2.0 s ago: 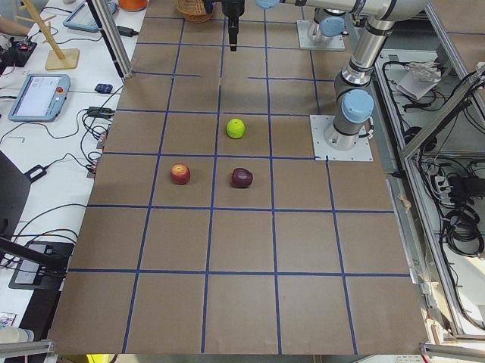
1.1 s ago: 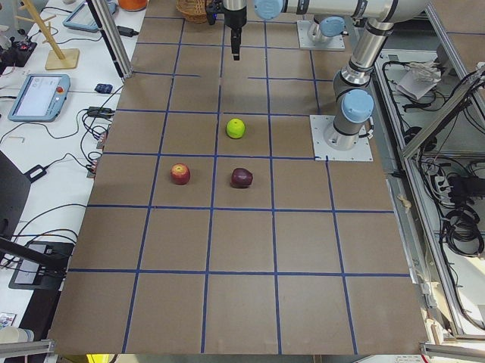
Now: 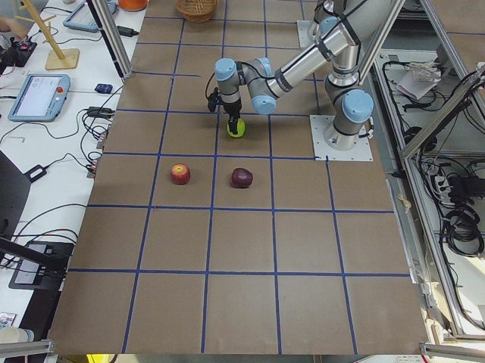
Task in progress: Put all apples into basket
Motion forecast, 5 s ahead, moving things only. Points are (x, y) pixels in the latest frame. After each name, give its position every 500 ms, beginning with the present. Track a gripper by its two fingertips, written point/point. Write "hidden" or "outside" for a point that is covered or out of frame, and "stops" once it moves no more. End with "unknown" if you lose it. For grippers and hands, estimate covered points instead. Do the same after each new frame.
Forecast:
green apple: (236, 129) (231, 110) (227, 92) (223, 75) (221, 73) (221, 73) (221, 73) (221, 73) (221, 73) (220, 71) (212, 47)
dark red apple: (242, 178) (242, 178) (242, 178) (242, 178) (242, 178) (242, 178) (242, 178) (242, 178) (242, 178) (241, 175) (229, 140)
robot's left gripper: (236, 134)/(238, 120) (237, 137)/(238, 123) (228, 115)/(225, 103) (229, 82)/(222, 72) (226, 80)/(217, 69) (219, 80)/(212, 68) (213, 118)/(216, 104) (226, 165)/(234, 149) (242, 187)/(249, 168) (242, 188)/(247, 171) (227, 167)/(229, 152)
robot's right gripper: outside outside outside outside (227, 0)/outside (223, 7)/outside (221, 42)/(225, 33) (222, 65)/(228, 55) (223, 72)/(228, 63) (222, 78)/(227, 69) (220, 75)/(224, 67)

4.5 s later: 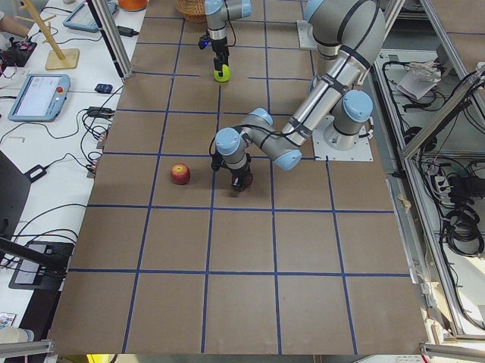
green apple: (221, 73) (212, 49) (204, 25) hidden hidden hidden hidden hidden hidden hidden hidden
dark red apple: (242, 178) (230, 144) (219, 109) (219, 90) (225, 76) hidden hidden hidden hidden (225, 76) hidden
red-yellow apple: (180, 174) (180, 174) (180, 174) (180, 174) (180, 174) (180, 174) (180, 174) (181, 171) (182, 166) (182, 162) (193, 140)
robot's left gripper: (243, 188)/(248, 171) (229, 170)/(231, 156) (221, 122)/(218, 109) (226, 85)/(220, 76) (230, 79)/(222, 68) (221, 77)/(214, 64) (198, 112)/(199, 97) (176, 168)/(184, 152) (178, 184)/(186, 167) (180, 175)/(185, 161) (203, 144)/(204, 130)
robot's right gripper: (222, 78)/(227, 68) (221, 76)/(225, 68) (206, 41)/(212, 33) (198, 4)/outside outside outside outside outside (213, 34)/(209, 24) (228, 63)/(222, 54) (234, 77)/(227, 68)

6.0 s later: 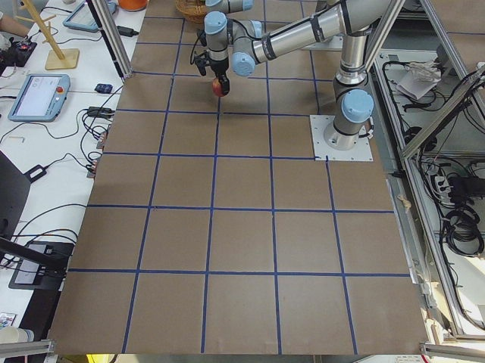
red-yellow apple: (221, 87) (221, 78) (221, 74) stops
robot's left gripper: (225, 94)/(219, 84) (226, 81)/(219, 72) (227, 80)/(218, 69) (230, 67)/(220, 55) (238, 56)/(232, 44) (240, 61)/(240, 47) (237, 64)/(238, 50) (234, 63)/(235, 49) stops
robot's right gripper: (224, 70)/(220, 63) (210, 24)/(209, 17) outside outside (202, 2)/outside (204, 1)/outside outside (207, 30)/(207, 22) (212, 60)/(214, 51) (218, 71)/(221, 61) (219, 73)/(222, 63)

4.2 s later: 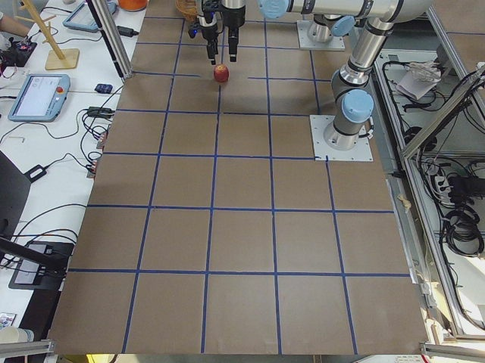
red-yellow apple: (221, 73) (221, 74) (221, 74) (220, 73) (213, 62) (206, 50) hidden hidden hidden (196, 5) (196, 5)
robot's right gripper: (215, 66)/(217, 56) (219, 72)/(222, 62) (219, 73)/(222, 64) (221, 78)/(224, 69) (222, 80)/(225, 72) (210, 63)/(213, 55) (196, 18)/(200, 10) (197, 4)/outside (198, 10)/(200, 3) (198, 9)/outside outside

